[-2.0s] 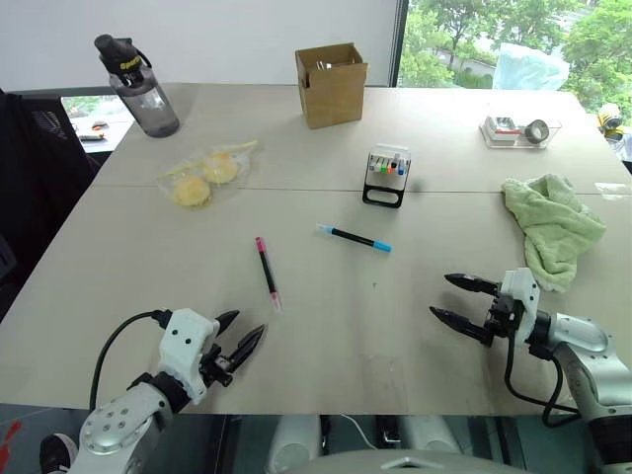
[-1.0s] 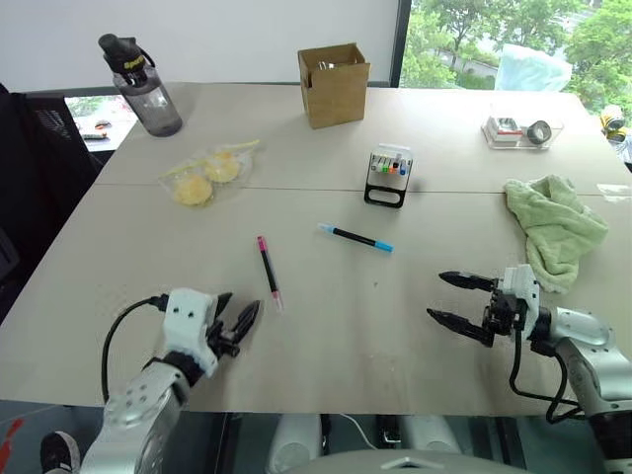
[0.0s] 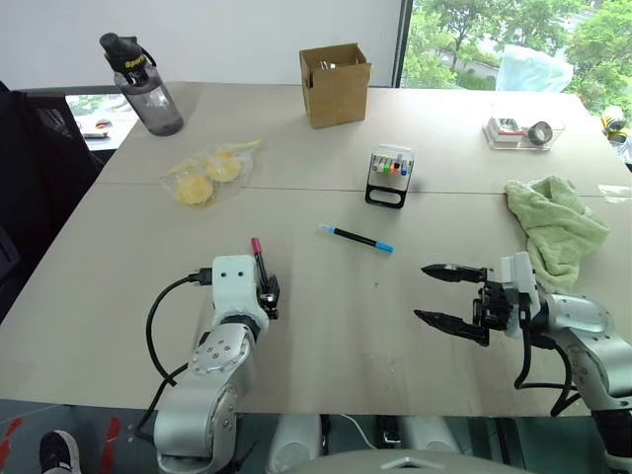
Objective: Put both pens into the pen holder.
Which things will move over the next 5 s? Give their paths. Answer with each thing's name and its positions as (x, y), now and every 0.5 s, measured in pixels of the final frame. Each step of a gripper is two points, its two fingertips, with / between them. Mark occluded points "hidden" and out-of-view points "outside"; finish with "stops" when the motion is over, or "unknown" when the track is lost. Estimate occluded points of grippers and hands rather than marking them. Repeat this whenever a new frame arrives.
black pen with pink ends: (264, 276) (266, 275) (278, 273) (320, 268) (361, 262) (381, 179) (380, 167) (378, 175) stops
left gripper: (252, 276)/(274, 276) (260, 278)/(274, 277) (274, 276)/(281, 276) (313, 276)/(321, 279) (353, 276)/(361, 281) (325, 257)/(352, 274) (307, 206)/(343, 223) (305, 202)/(341, 219) (306, 205)/(343, 221) (297, 240)/(331, 256) (287, 270)/(318, 286)
right gripper: (421, 269)/(414, 311) (421, 264)/(412, 306) (407, 248)/(396, 281) (374, 241)/(368, 260) (342, 235)/(340, 238) (365, 148)/(357, 157) (360, 127)/(352, 139) (359, 140)/(349, 157) (369, 118)/(342, 161) (377, 152)/(351, 191) (378, 237)/(368, 257)

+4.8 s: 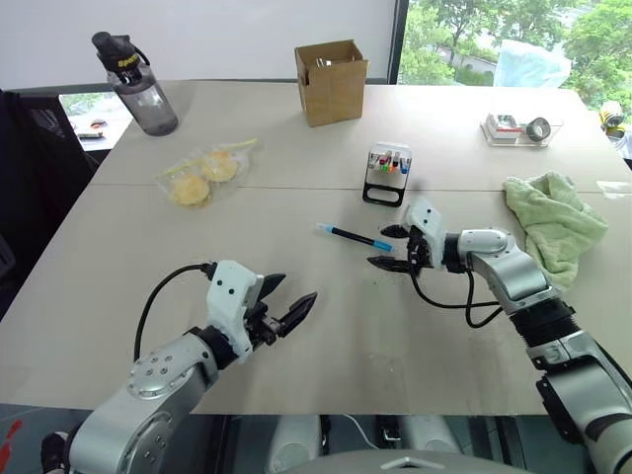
black pen with blue ends: (354, 238) (347, 237) (320, 232) (314, 233) (336, 263) (346, 278) (365, 210) (375, 165) (373, 169) stops
left gripper: (286, 275)/(317, 292) (287, 263)/(319, 276) (292, 225)/(306, 226) (290, 210)/(295, 205) (328, 236)/(335, 238) (338, 250)/(355, 256) (311, 236)/(336, 247) (297, 215)/(323, 230) (298, 212)/(324, 226) stops
right gripper: (380, 232)/(366, 259) (374, 245)/(371, 254) (354, 244)/(351, 254) (351, 249)/(347, 260) (345, 264)/(336, 287) (337, 272)/(331, 290) (348, 192)/(343, 203) (360, 136)/(354, 146) (358, 139)/(351, 148) (361, 133)/(348, 155) (373, 116)/(346, 158)

